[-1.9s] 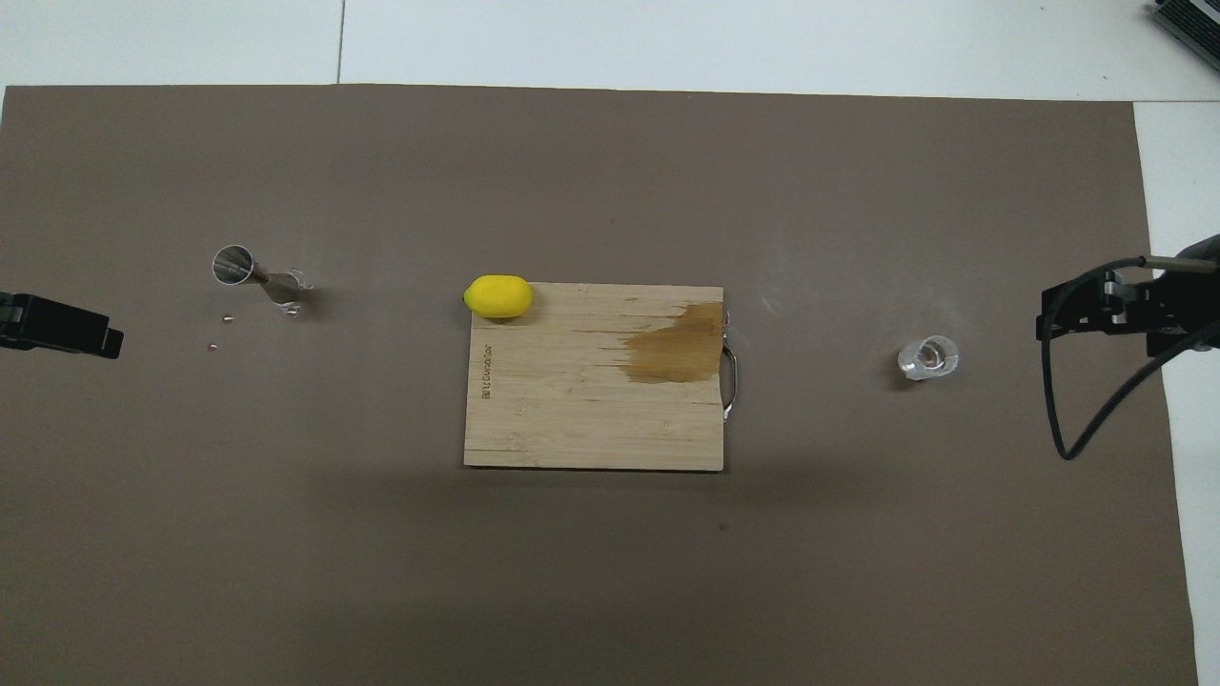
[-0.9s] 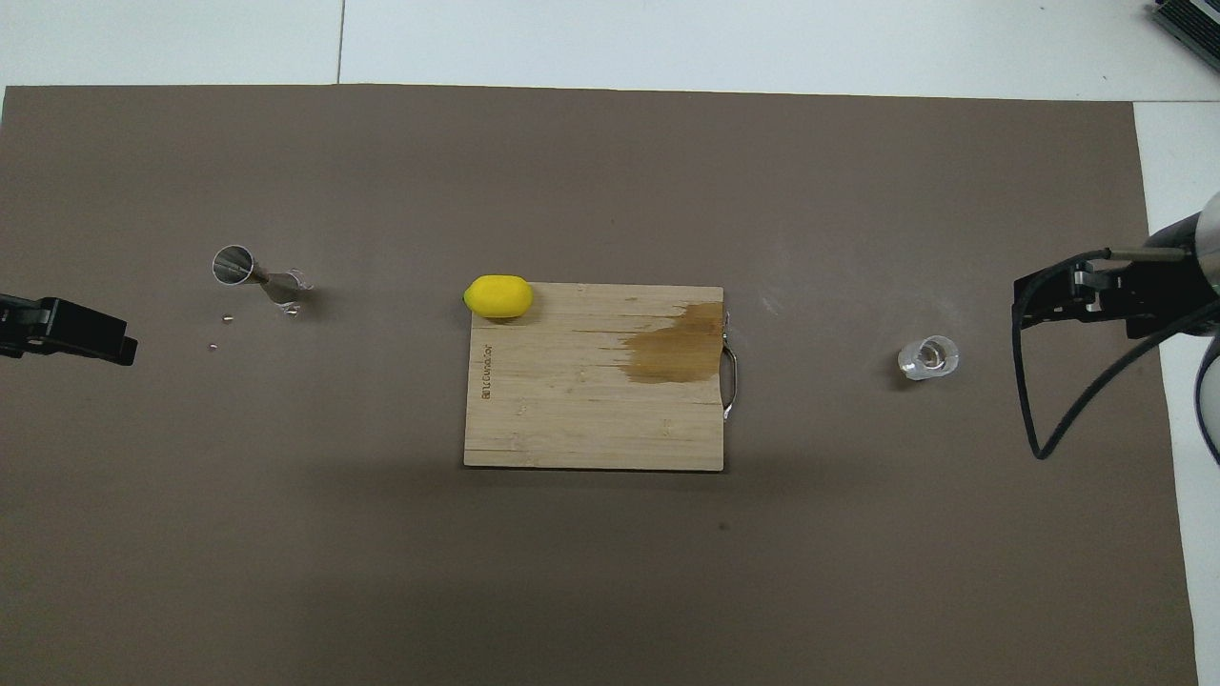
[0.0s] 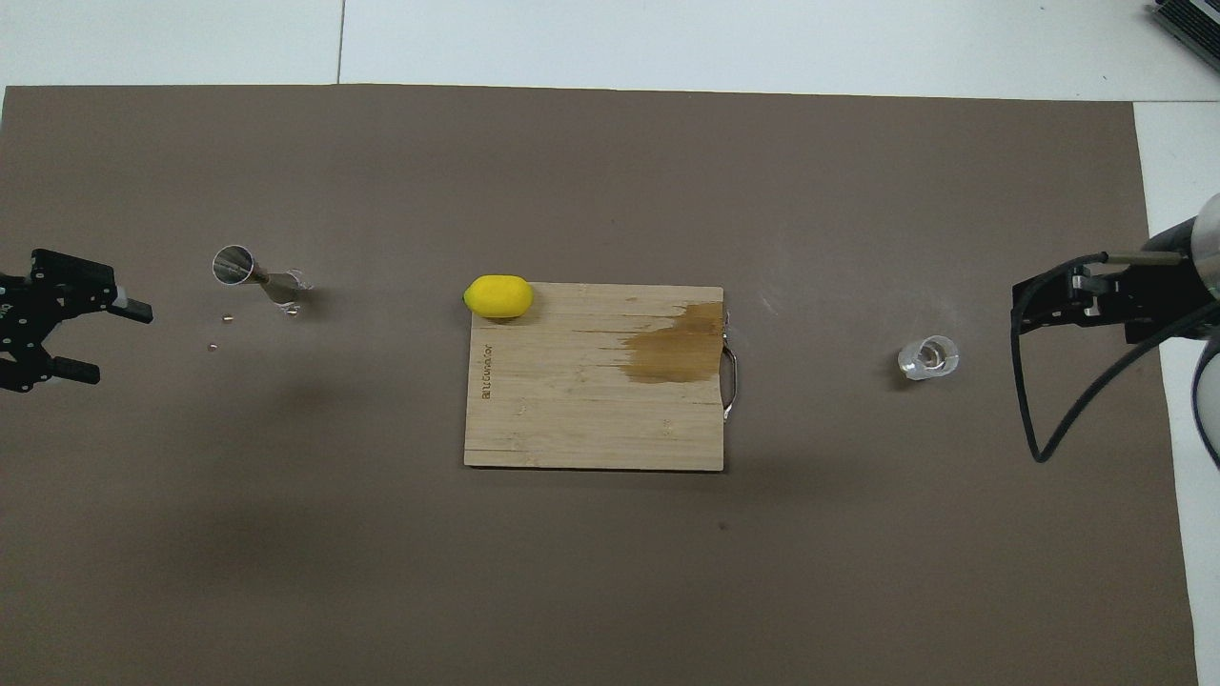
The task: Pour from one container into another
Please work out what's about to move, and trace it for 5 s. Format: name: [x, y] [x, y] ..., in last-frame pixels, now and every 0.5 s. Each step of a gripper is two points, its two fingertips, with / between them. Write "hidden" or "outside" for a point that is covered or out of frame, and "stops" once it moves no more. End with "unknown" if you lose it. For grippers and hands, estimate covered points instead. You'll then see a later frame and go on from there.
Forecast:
metal jigger: [257, 274] [257, 274] [257, 274] [257, 274] [257, 274] [257, 274] [259, 274] [271, 274] [314, 269] [515, 283] [636, 306]
robot's left gripper: [140, 312]/[113, 388] [131, 256]/[155, 331] [158, 233]/[201, 288] [193, 243]/[237, 296] [207, 243]/[251, 292] [217, 243]/[256, 288] [229, 249]/[254, 276] [248, 245]/[270, 274] [335, 218]/[352, 254] [531, 242]/[550, 280] [641, 286]/[661, 322]
robot's right gripper: [1128, 330]/[1021, 321] [1128, 330]/[1021, 321] [1128, 330]/[1021, 321] [1128, 330]/[1021, 322] [1128, 330]/[1021, 322] [1128, 330]/[1021, 322] [1128, 330]/[1021, 322] [1129, 327]/[1021, 318] [1132, 331]/[1027, 310] [1110, 351]/[1039, 290] [1048, 358]/[1012, 281]

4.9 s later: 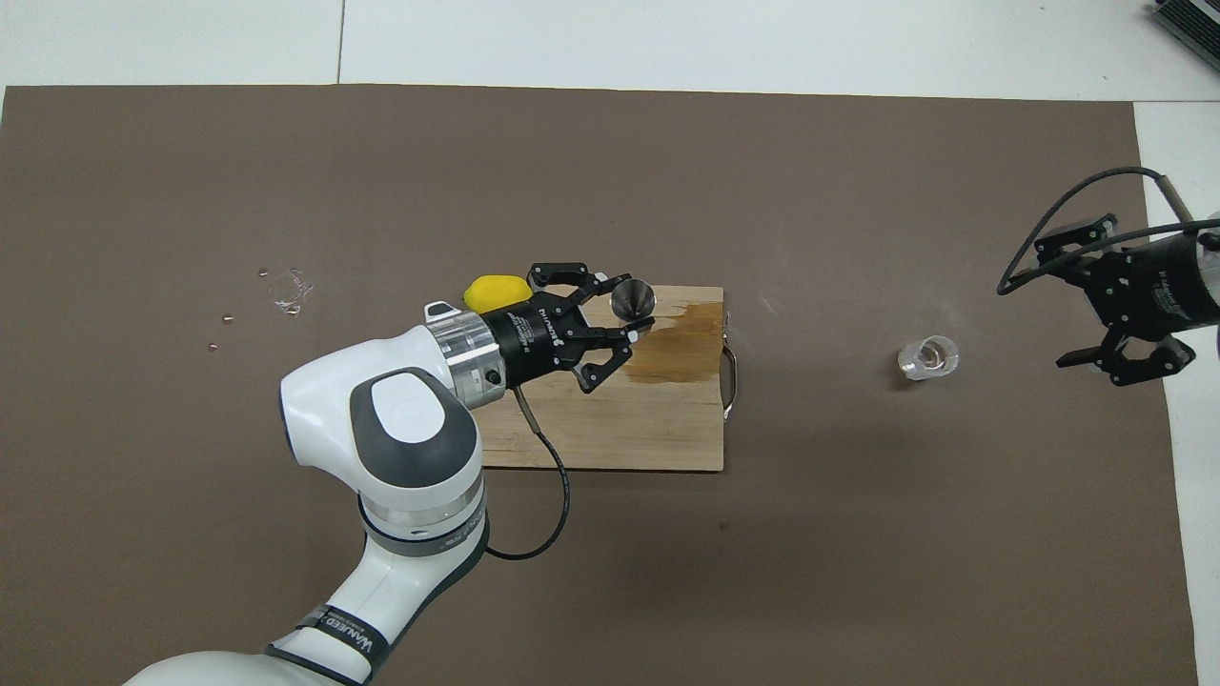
metal jigger: [633, 305] [657, 318] [670, 327] stops
small clear glass: [928, 358] [928, 358] [928, 358] [928, 358] [928, 358] [928, 358] [927, 356] [910, 343] [857, 314] [756, 314] [720, 311]
robot's left gripper: [637, 284]/[657, 320] [666, 296]/[683, 333] [667, 301]/[683, 337] [666, 301]/[682, 338] [665, 301]/[685, 345] [657, 292]/[687, 360] [653, 273]/[687, 349] [539, 208]/[564, 291] [439, 156]/[429, 242] [266, 170]/[215, 243] [161, 231]/[79, 275]
robot's right gripper: [1053, 358]/[1013, 281] [1001, 356]/[989, 284] [972, 385]/[964, 317] [965, 403]/[957, 339] [940, 399]/[931, 334] [928, 394]/[920, 332] [921, 376]/[917, 341] [880, 350]/[877, 313] [824, 334]/[821, 296] [756, 338]/[752, 299] [724, 335]/[721, 294]

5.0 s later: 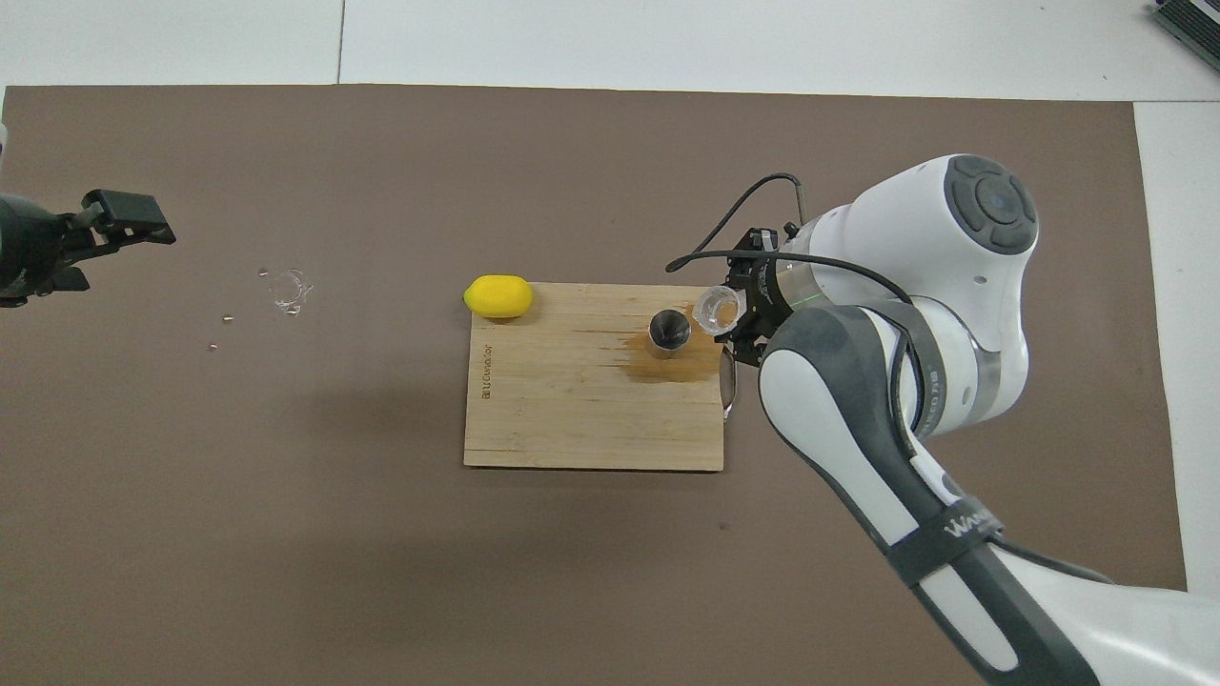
small clear glass: [719, 311] [715, 308] [711, 309] [700, 314] [692, 318] hidden hidden [688, 324] [704, 318] [780, 297] [882, 320]
robot's left gripper: [160, 233]/[78, 276] [176, 308]/[80, 320] [120, 331]/[9, 341] [111, 322]/[1, 332] [123, 317]/[14, 327] stops
robot's right gripper: [724, 335]/[721, 294] [732, 324]/[731, 283] [722, 330]/[718, 289] [715, 334]/[707, 294] [713, 337]/[702, 297] [710, 338]/[698, 299] [707, 337]/[698, 297] [705, 336]/[700, 296] [717, 330]/[715, 289] [779, 320]/[779, 281] [879, 342]/[875, 305]

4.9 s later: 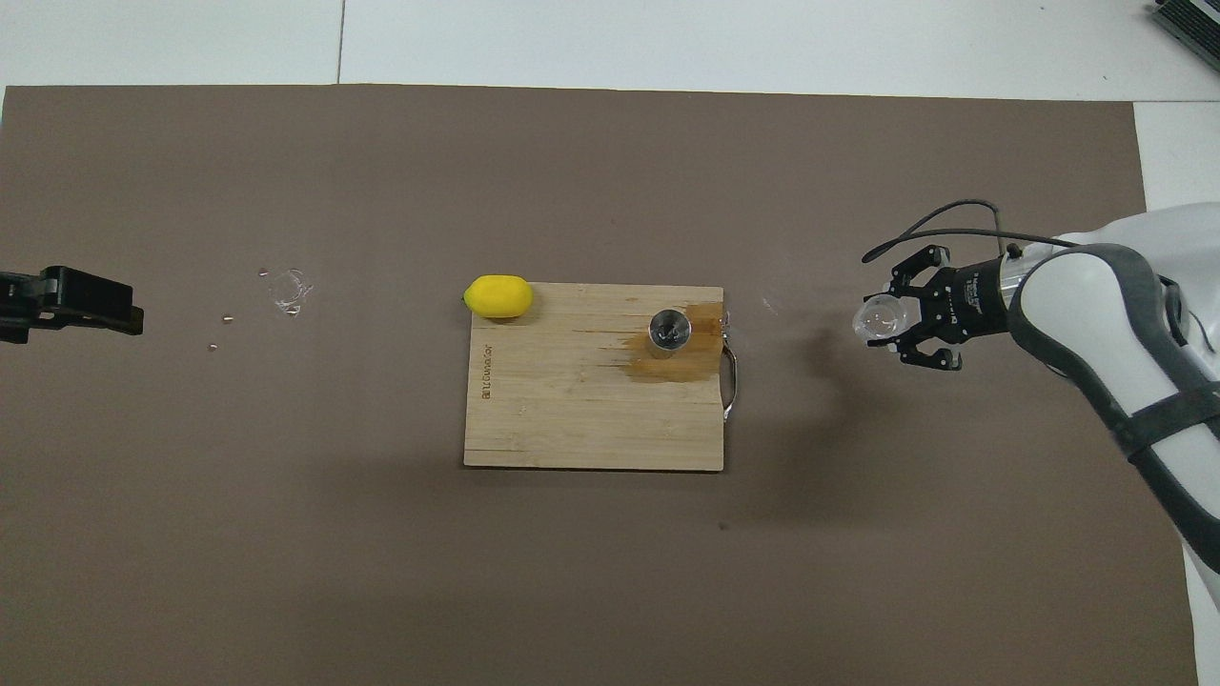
small clear glass: [879, 318] [907, 329] [910, 341] [908, 354] stops
robot's right gripper: [873, 339]/[869, 302] [905, 353]/[901, 316] [908, 361]/[903, 325] [898, 373]/[893, 335] [909, 388]/[900, 322] [947, 373]/[940, 302] [946, 381]/[902, 324] [981, 354]/[903, 333] [1136, 312]/[1029, 294] [1173, 331]/[1062, 322] [1161, 335]/[1052, 327]

